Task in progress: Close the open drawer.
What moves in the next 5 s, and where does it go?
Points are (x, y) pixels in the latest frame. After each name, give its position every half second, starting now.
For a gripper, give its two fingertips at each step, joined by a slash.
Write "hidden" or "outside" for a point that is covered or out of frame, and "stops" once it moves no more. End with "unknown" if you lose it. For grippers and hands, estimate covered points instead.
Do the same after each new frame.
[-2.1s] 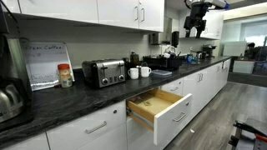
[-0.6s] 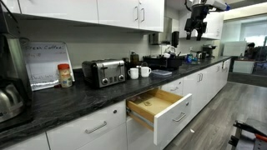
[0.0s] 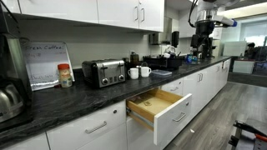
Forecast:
gripper: (204, 56)/(195, 56) (205, 60)/(197, 60) (205, 60)/(197, 60) (205, 60)/(197, 60) (205, 60)/(197, 60) (205, 60)/(197, 60) (205, 60)/(197, 60) (204, 62)/(195, 62) (204, 74)/(196, 75) (203, 83)/(196, 85) (203, 84)/(196, 86)

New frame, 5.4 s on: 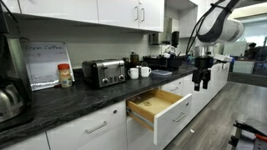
wooden drawer with white front: (161, 112) (161, 112) (161, 112) (161, 112) (161, 112) (157, 110) (154, 109) (150, 108) (147, 107) (144, 105) (143, 105)
gripper: (204, 88)/(197, 91) (201, 97)/(194, 100) (197, 106)/(191, 111) (190, 109)/(185, 115) (183, 108)/(178, 114) (179, 105)/(173, 111) (175, 103)/(168, 109) (170, 102)/(164, 108) (167, 101)/(161, 106) (165, 98)/(159, 103) (163, 97)/(157, 102)

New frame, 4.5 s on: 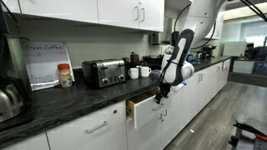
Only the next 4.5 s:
wooden drawer with white front: (144, 105) (143, 105) (143, 105) (142, 104) (140, 104) stops
gripper: (165, 98)/(158, 103) (163, 97)/(157, 102) (163, 97)/(157, 102) (162, 96)/(156, 102) (160, 95)/(154, 101) (159, 95)/(152, 100) (158, 94)/(152, 100) (158, 94)/(152, 100) (160, 96)/(154, 102) (170, 100)/(164, 106)

